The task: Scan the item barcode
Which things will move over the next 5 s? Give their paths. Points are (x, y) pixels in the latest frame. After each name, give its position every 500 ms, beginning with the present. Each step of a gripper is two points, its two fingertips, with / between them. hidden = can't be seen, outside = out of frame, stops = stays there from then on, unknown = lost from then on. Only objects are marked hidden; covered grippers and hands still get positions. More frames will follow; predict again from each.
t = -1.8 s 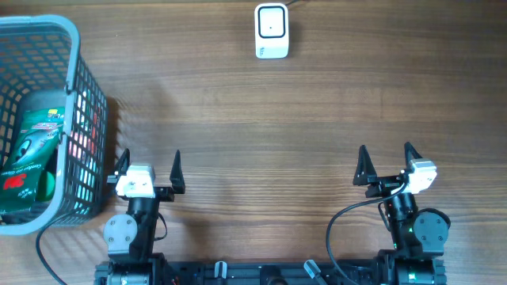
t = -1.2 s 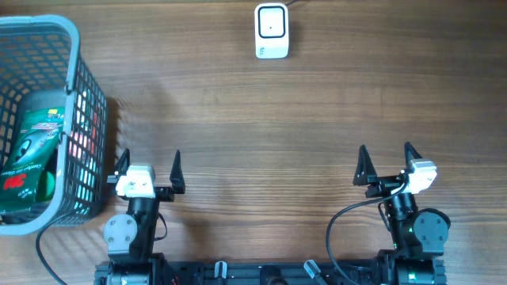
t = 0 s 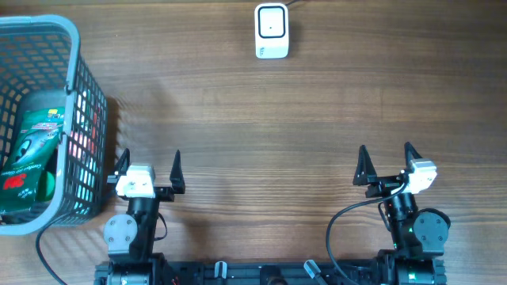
green 3M gloves pack: (30, 160) (30, 160) (30, 160) hidden (30, 160) (30, 160) (30, 160) (31, 158) (32, 151) (31, 146) (40, 149)
left gripper: (127, 149)/(177, 150) (150, 139)/(199, 158) (139, 99)/(192, 112) (109, 85)/(162, 75) outside (9, 106)/(16, 149) (33, 102)/(47, 140) (49, 98)/(61, 129) (47, 107)/(58, 130) (46, 104)/(51, 128) (62, 109)/(65, 126)

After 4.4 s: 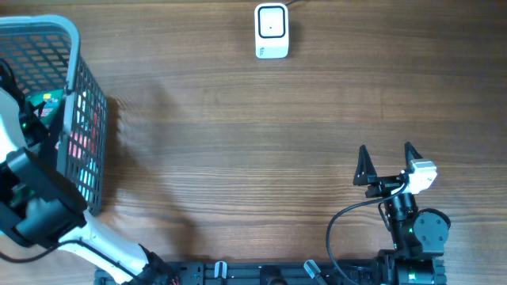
green 3M gloves pack: (31, 146) (34, 149) (115, 143) (208, 135) (302, 127) stops
green-lidded jar: hidden hidden hidden hidden (43, 186) (43, 186) hidden hidden (21, 157) (92, 96) (232, 118)
left gripper: (44, 103)/(49, 128) (55, 108)/(59, 127) (119, 103)/(127, 112) (191, 96)/(205, 96) (263, 89)/(282, 79) (85, 119)/(98, 150) (30, 149)/(35, 188) (45, 170)/(45, 198) (27, 151)/(25, 175) (93, 84)/(89, 111) (242, 109)/(221, 127)

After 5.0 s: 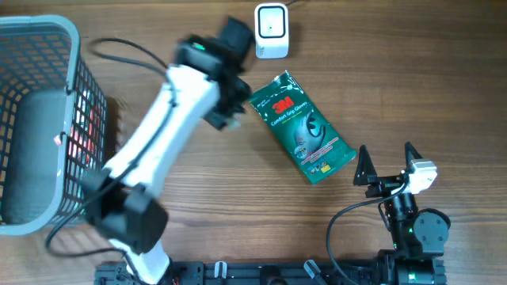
green-lidded jar: (232, 118) (255, 142) stops
small pink packet: (71, 143) (71, 143) (71, 143) (71, 143) (71, 143) (139, 106) (206, 69) (244, 84) (275, 113) (299, 135) (299, 135)
left gripper: (242, 109)/(221, 127) (268, 133)/(240, 153) outside outside (63, 131)/(62, 154) (133, 95)/(128, 118) (203, 59)/(194, 82) (157, 44)/(150, 73) (81, 35)/(78, 71) (31, 40)/(33, 71) (63, 81)/(63, 94)

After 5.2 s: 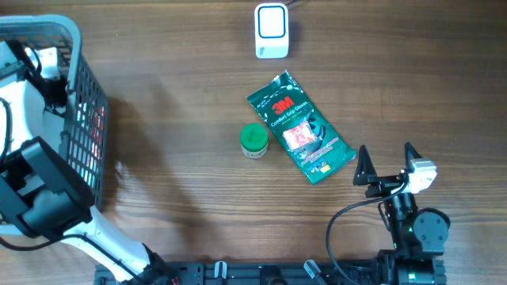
green and white gum pack: (82, 109) hidden (73, 92) (187, 122) (270, 160) (279, 183) stops
light teal wipes packet: (86, 177) (86, 174) (86, 174) (86, 174) (86, 174) (86, 174) (86, 174) (86, 174) (86, 174) (52, 167) (9, 158)
left gripper: (70, 93)/(67, 108) (75, 103)/(70, 114) (78, 92)/(72, 108) (193, 117)/(184, 133) (289, 136)/(275, 154) (257, 123)/(244, 149) (31, 92)/(35, 128) (57, 146)/(58, 165) (72, 150)/(70, 165) (49, 150)/(42, 161) (17, 150)/(3, 157)

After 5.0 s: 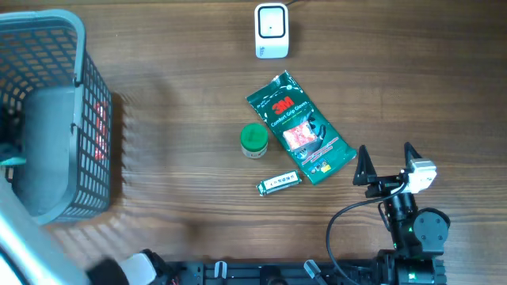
light teal wipes packet: (9, 158) (216, 164) (224, 162) (230, 162) stops
red stick sachet: (100, 131) (100, 131) (100, 131) (100, 131) (100, 131) (100, 131) (100, 131) hidden (69, 165) (72, 167) (33, 136)
left gripper: (17, 150)/(3, 157) (160, 139)/(142, 148) (212, 136)/(185, 138) (139, 105)/(120, 122) (30, 65)/(29, 107) (57, 97)/(55, 129) (78, 127)/(74, 150) (73, 143)/(68, 160) (73, 146)/(68, 161) (72, 155)/(65, 168) (41, 128)/(30, 144)

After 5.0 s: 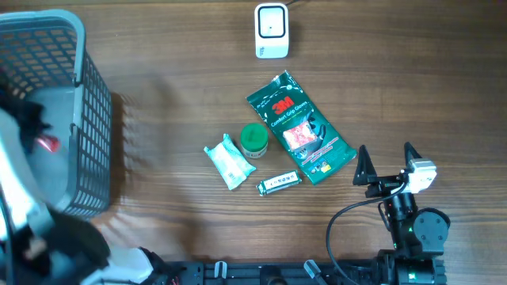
red stick sachet: (33, 136) (177, 101) (203, 156) stops
left gripper: (41, 128)/(30, 144) (182, 103)/(174, 112) (212, 154)/(200, 164) outside outside (0, 104)/(84, 101) outside outside (94, 166)/(158, 168) (97, 173)/(153, 171) (100, 180)/(148, 174)
right gripper: (363, 145)/(408, 142) (363, 145)/(408, 142) (363, 145)/(408, 142) (363, 145)/(408, 142) (363, 145)/(408, 142) (363, 145)/(408, 142) (363, 145)/(408, 142) (359, 146)/(402, 140) (353, 148)/(392, 138) (315, 134)/(353, 131) (276, 120)/(313, 125)

